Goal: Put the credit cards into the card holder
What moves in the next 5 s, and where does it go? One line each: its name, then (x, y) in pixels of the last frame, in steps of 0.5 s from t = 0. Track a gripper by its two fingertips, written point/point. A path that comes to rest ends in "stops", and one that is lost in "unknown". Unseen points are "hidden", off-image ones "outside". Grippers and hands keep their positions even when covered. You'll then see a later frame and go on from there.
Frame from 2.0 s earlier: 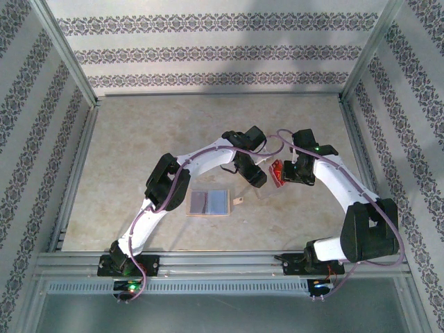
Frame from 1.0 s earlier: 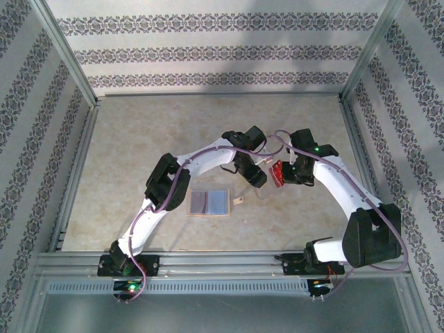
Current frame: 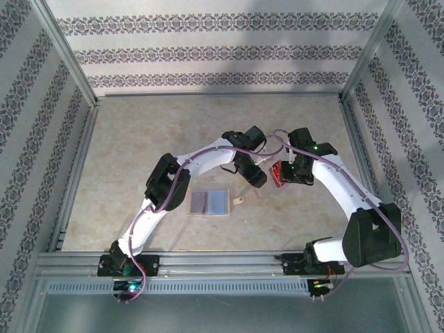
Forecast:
red credit card: (277, 172) (277, 172) (278, 173) (278, 173) (278, 173) (278, 173) (278, 172) (278, 170) (278, 168) (273, 163) (258, 158)
robot's left gripper: (250, 176)/(260, 186) (250, 176)/(260, 186) (250, 176)/(260, 186) (250, 176)/(260, 186) (250, 176)/(260, 186) (250, 176)/(260, 186) (250, 177)/(260, 186) (250, 177)/(260, 186) (250, 176)/(260, 186) (246, 172)/(258, 184) (223, 156)/(234, 167)
robot's right gripper: (284, 179)/(293, 179) (286, 180)/(294, 180) (289, 177)/(293, 177) (285, 178)/(296, 178) (286, 179)/(296, 179) (288, 179)/(294, 178) (290, 179)/(290, 179) (287, 179)/(287, 179) (284, 176)/(285, 176) (281, 174)/(282, 174) (264, 166)/(264, 166)

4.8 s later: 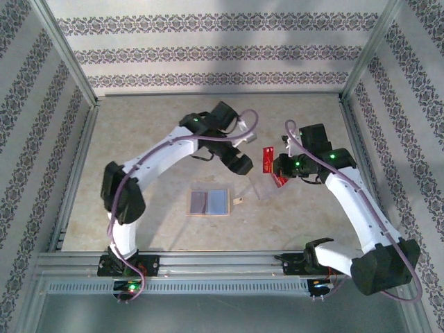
red credit card: (268, 160) (242, 157) (238, 155) (235, 154) (232, 153) (231, 154) (231, 153) (231, 154) (231, 156) (231, 155) (231, 162)
robot's left gripper: (237, 158)/(249, 171) (216, 153)/(223, 159) (223, 150)/(223, 151) (224, 152)/(224, 153) (223, 153)/(224, 154) (223, 153)/(225, 153) (227, 156)/(227, 156) (227, 158)/(227, 158) (226, 159)/(226, 159) (227, 158)/(227, 158) (224, 161)/(225, 162)
robot's right gripper: (274, 169)/(274, 169) (248, 167)/(249, 167) (239, 161)/(239, 161) (236, 161)/(236, 161) (237, 165)/(237, 165) (237, 165)/(237, 165) (237, 165)/(237, 165) (237, 163)/(241, 166) (237, 158)/(241, 161) (234, 159)/(237, 162) (236, 162)/(236, 162)

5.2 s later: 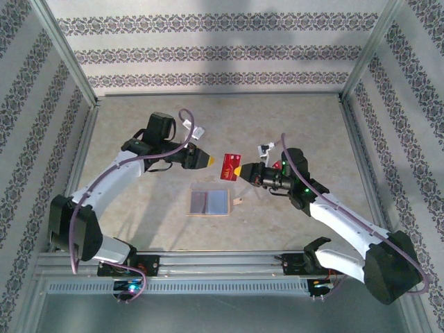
red credit card: (230, 167) (220, 189) (212, 207) (211, 210) (211, 212) (213, 215) (211, 214) (210, 215) (211, 213) (212, 211) (211, 208)
robot's left gripper: (211, 159)/(214, 162) (190, 185)/(190, 185) (189, 195)/(189, 195) (190, 202)/(190, 202) stops
robot's right gripper: (235, 172)/(235, 172) (221, 201)/(221, 201) (216, 211)/(216, 211) (216, 212)/(216, 212) (216, 213)/(216, 213) (217, 217)/(217, 217) (216, 215)/(216, 215) (215, 217)/(216, 217) (217, 216)/(217, 216) (218, 213)/(218, 213) (218, 209)/(218, 209)

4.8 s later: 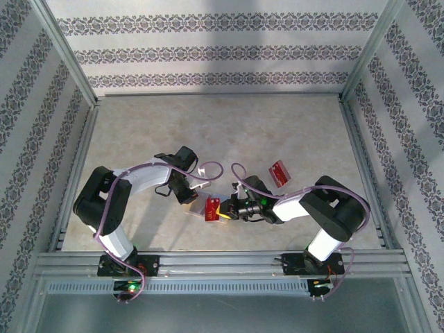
red credit card: (212, 210) (210, 206) (208, 203) (206, 203) (204, 203) stops
robot's left gripper: (192, 201)/(192, 201) (192, 201)/(192, 201) (192, 201)/(192, 201) (192, 201)/(192, 201) (192, 201)/(192, 201) (192, 201)/(192, 201) (192, 201)/(192, 201) (191, 201)/(191, 201) (192, 201)/(193, 203) (205, 193)/(208, 199) (200, 202)/(202, 205)
robot's right gripper: (218, 212)/(218, 212) (216, 207)/(216, 207) (213, 207)/(213, 208) (211, 208)/(211, 208) (207, 205)/(209, 208) (209, 207)/(211, 208) (206, 207)/(206, 207) (204, 206)/(206, 208) (213, 206)/(217, 209) (226, 204)/(230, 207) (216, 206)/(216, 207)

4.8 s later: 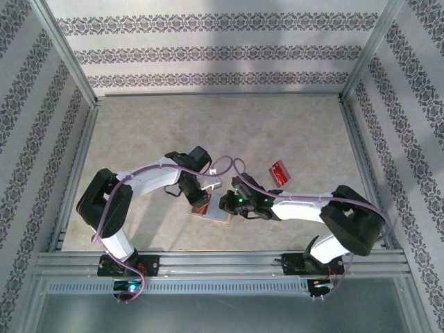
robot's left gripper: (201, 201)/(203, 205) (200, 203)/(201, 206) (200, 203)/(201, 205) (211, 203)/(214, 210) (213, 210)/(216, 217) (213, 212)/(215, 214) stops
robot's right gripper: (220, 206)/(220, 206) (215, 209)/(215, 209) (225, 212)/(226, 212) (234, 206)/(234, 206) (236, 207)/(236, 207) (230, 209)/(231, 209) (225, 207)/(226, 208) (227, 212)/(230, 215) (224, 214)/(227, 217) (220, 209)/(223, 213) (220, 210)/(224, 214)

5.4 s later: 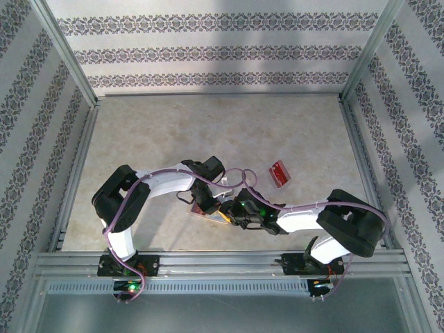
robot's left gripper: (213, 212)/(213, 212) (210, 204)/(213, 208) (188, 171)/(199, 178) (177, 168)/(189, 173) (172, 165)/(187, 173) (171, 168)/(186, 179) (179, 163)/(193, 176) (210, 152)/(222, 169) (236, 156)/(249, 173) (247, 163)/(260, 180) (247, 170)/(259, 185)
robot's right gripper: (219, 211)/(222, 214) (218, 210)/(218, 210) (200, 202)/(200, 202) (187, 202)/(192, 205) (180, 197)/(188, 200) (192, 180)/(204, 183) (234, 168)/(254, 170) (271, 166)/(291, 171) (277, 167)/(297, 171) (277, 171)/(296, 173) (279, 174)/(298, 176)

